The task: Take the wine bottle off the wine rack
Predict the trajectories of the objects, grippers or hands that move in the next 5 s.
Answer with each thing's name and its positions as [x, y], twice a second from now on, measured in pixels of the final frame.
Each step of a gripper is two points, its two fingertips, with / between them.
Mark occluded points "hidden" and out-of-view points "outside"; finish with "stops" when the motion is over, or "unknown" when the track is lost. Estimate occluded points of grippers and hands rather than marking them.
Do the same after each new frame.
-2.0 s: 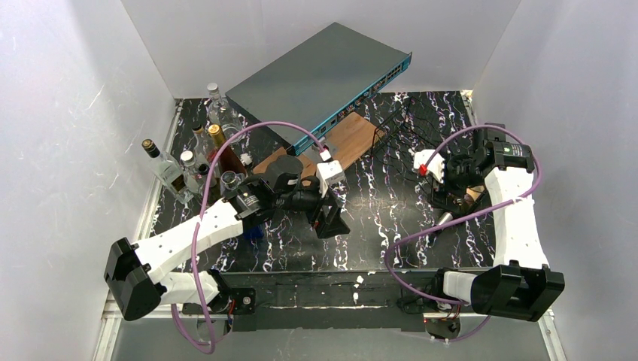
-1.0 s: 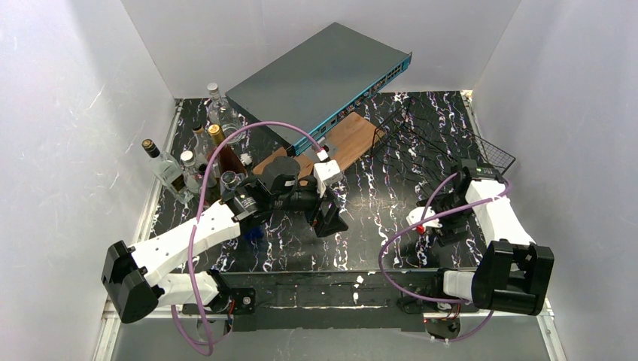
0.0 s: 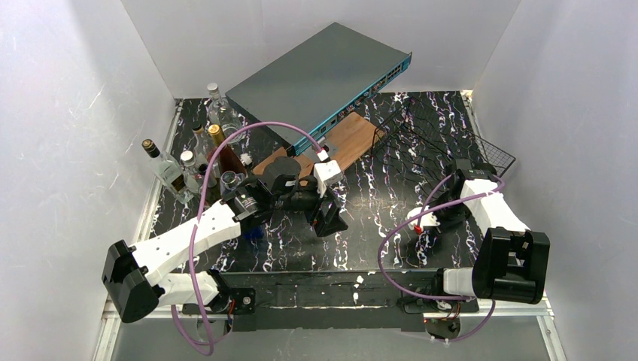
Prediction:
dark green wine bottle: [464, 203] [464, 203] [458, 205] [449, 207] [437, 209] [425, 210] [417, 210] [413, 209] [409, 207] stops
robot's left gripper: [337, 203]/[348, 228] [337, 203]/[348, 228] [337, 203]/[348, 228] [337, 204]/[348, 229] [337, 204]/[349, 229] [337, 204]/[349, 229] [337, 204]/[348, 229] [337, 206]/[347, 231] [339, 219]/[341, 251] [347, 203]/[354, 235] [357, 201]/[366, 232]
robot's right gripper: [447, 230]/[439, 217] [446, 227]/[439, 215] [441, 227]/[434, 216] [428, 226]/[422, 217] [417, 230]/[410, 222] [398, 223]/[391, 214] [390, 222]/[384, 213] [382, 218]/[377, 208] [377, 213]/[374, 203] [374, 215]/[371, 205] [372, 215]/[370, 204]

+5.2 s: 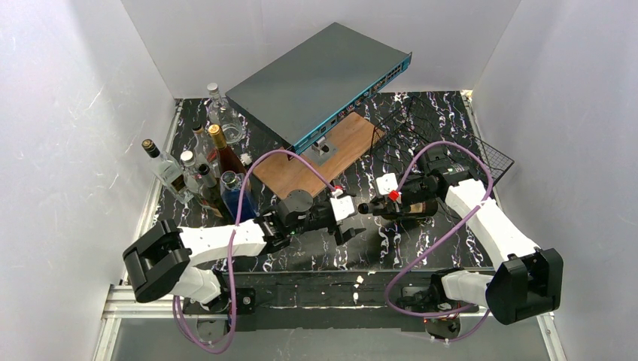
dark green wine bottle: [405, 207] [404, 208] [403, 209] [392, 212] [373, 215] [345, 216] [311, 215] [287, 216] [277, 213] stops
robot's left gripper: [358, 199]/[367, 230] [365, 200]/[372, 223] [369, 204]/[373, 219] [370, 208]/[372, 216] [361, 211]/[363, 218] [344, 212]/[345, 220] [325, 206]/[327, 214] [304, 204]/[307, 213] [287, 203]/[291, 210] [274, 193]/[280, 199] [271, 185]/[282, 195]
robot's right gripper: [372, 215]/[370, 204] [371, 214]/[368, 204] [371, 215]/[369, 204] [371, 216]/[368, 204] [372, 225]/[366, 194] [370, 217]/[370, 186] [373, 214]/[378, 185] [375, 215]/[381, 187] stops

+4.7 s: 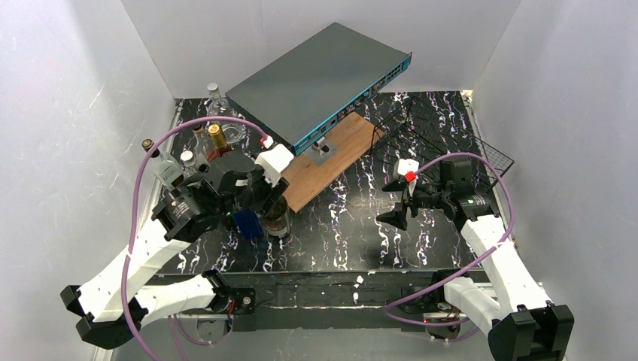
robot's left gripper: [270, 184]/[282, 195] [258, 168]/[285, 192] [280, 174]/[304, 196] [333, 197]/[353, 220] [354, 206]/[376, 230] [354, 208]/[376, 230] [353, 211]/[375, 232] [350, 213]/[372, 234] stops
robot's right gripper: [376, 218]/[382, 189] [376, 218]/[383, 191] [383, 205]/[396, 183] [404, 183]/[424, 173] [416, 175]/[440, 169] [418, 175]/[442, 169] [422, 172]/[447, 170] stops

